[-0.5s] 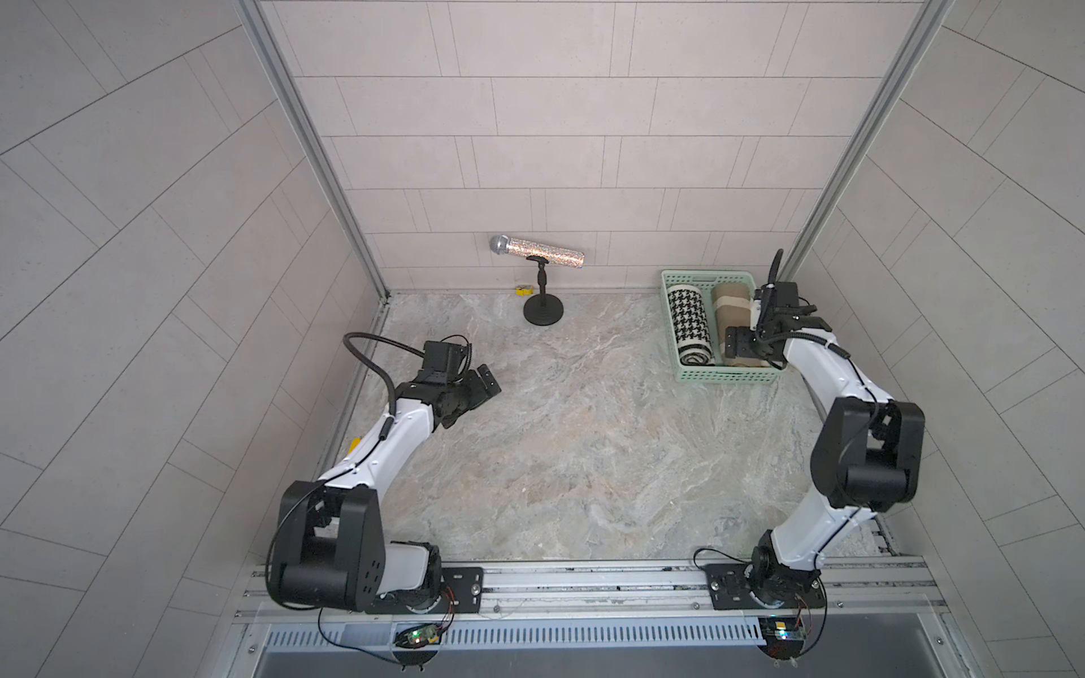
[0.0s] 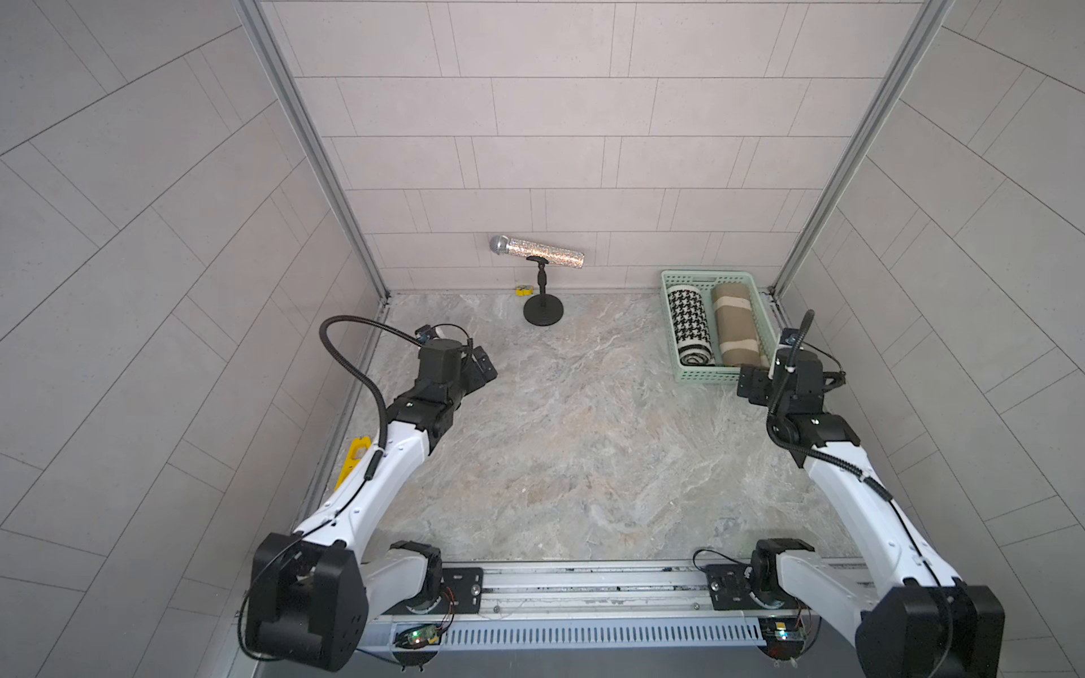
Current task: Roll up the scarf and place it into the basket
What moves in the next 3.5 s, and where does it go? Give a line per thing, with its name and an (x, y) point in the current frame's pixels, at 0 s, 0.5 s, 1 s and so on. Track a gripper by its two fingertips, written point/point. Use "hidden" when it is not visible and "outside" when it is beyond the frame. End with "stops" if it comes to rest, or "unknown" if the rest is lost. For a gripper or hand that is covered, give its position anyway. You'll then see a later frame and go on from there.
left gripper: (451, 346)/(481, 349) (436, 364)/(478, 362) (422, 381)/(474, 375) (419, 388)/(473, 383) (419, 393)/(473, 389) (420, 381)/(472, 378) stops
right gripper: (743, 370)/(785, 364) (740, 380)/(790, 382) (738, 390)/(796, 400) (730, 390)/(790, 401) (722, 388)/(781, 399) (711, 389)/(769, 397) (707, 379)/(762, 388) (705, 376)/(759, 385)

